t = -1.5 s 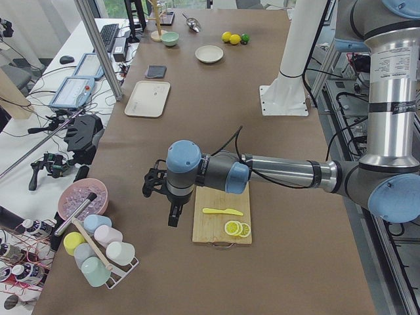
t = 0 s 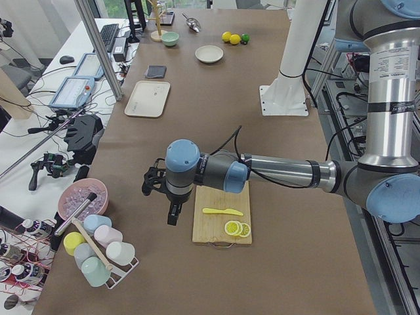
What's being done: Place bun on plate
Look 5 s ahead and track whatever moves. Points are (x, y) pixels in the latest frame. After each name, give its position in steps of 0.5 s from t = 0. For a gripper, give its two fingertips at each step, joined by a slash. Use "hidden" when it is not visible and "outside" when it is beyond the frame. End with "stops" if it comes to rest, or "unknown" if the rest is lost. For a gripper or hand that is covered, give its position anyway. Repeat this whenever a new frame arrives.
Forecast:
robot's left gripper: (173, 221)/(180, 198) (172, 219)/(180, 196) (169, 215)/(178, 193) (169, 214)/(178, 192) (169, 212)/(179, 190) stops
robot's right gripper: (210, 6)/(212, 1) (211, 6)/(212, 1) (209, 3)/outside (209, 3)/outside (207, 5)/outside (205, 10)/(205, 5) (199, 25)/(199, 20) (200, 40)/(199, 36) (205, 48)/(204, 44) (207, 51)/(206, 48) (204, 49)/(204, 49)

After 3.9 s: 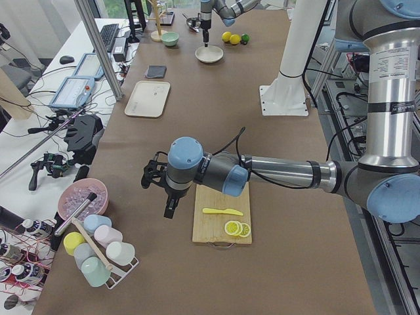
round cream plate: (209, 54) (209, 55) (209, 56) (205, 62) (201, 67) (200, 74) (204, 84) (208, 94) (209, 99) stops
robot's left gripper: (169, 214)/(177, 191) (169, 213)/(176, 190) (169, 212)/(176, 189) (168, 210)/(176, 188) (174, 199)/(180, 177) (182, 188)/(186, 168) (191, 184)/(194, 166) (193, 182)/(196, 164) (198, 181)/(200, 163) (207, 185)/(210, 168) (213, 186)/(216, 170)
robot's right gripper: (205, 48)/(203, 43) (207, 51)/(205, 48) (205, 49)/(205, 49) (200, 46)/(199, 46) (196, 56)/(196, 56) (200, 71)/(200, 71) (206, 82)/(206, 82) (208, 88)/(208, 87) (206, 89)/(206, 88) (203, 86)/(203, 82) (197, 79)/(199, 74)

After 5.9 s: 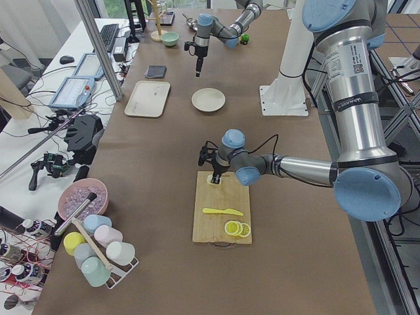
small pale bun: (214, 179) (205, 166) (197, 152) (198, 126) (201, 104) (209, 98) (210, 99) stops
robot's left gripper: (212, 183)/(214, 177) (210, 176)/(211, 172) (195, 155)/(196, 151) (190, 121)/(190, 118) (204, 100)/(204, 97) (208, 100)/(208, 97) (211, 101)/(211, 98) (210, 102)/(210, 96) (197, 104)/(197, 93) (178, 119)/(181, 108) (166, 150)/(172, 137)
robot's right gripper: (196, 78)/(198, 73) (194, 73)/(196, 68) (192, 58)/(195, 54) (193, 46)/(195, 40) (195, 33)/(196, 27) (197, 30)/(198, 24) (198, 29)/(198, 23) (198, 28)/(198, 23) (194, 21)/(194, 15) (194, 19)/(195, 13) (192, 14)/(194, 9)

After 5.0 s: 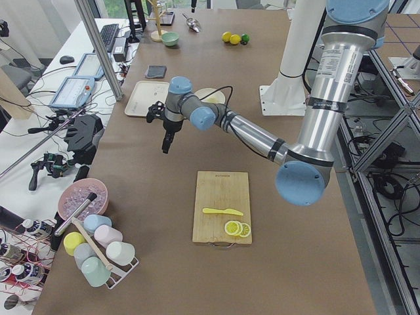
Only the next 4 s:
robot's left gripper: (165, 153)/(171, 139) (163, 191)/(171, 172) (181, 226)/(189, 203) (182, 231)/(190, 207) (181, 230)/(189, 207) stops
robot's right gripper: (192, 14)/(194, 8) (196, 7)/(196, 2) (202, 5)/(202, 0) (207, 1)/outside stops

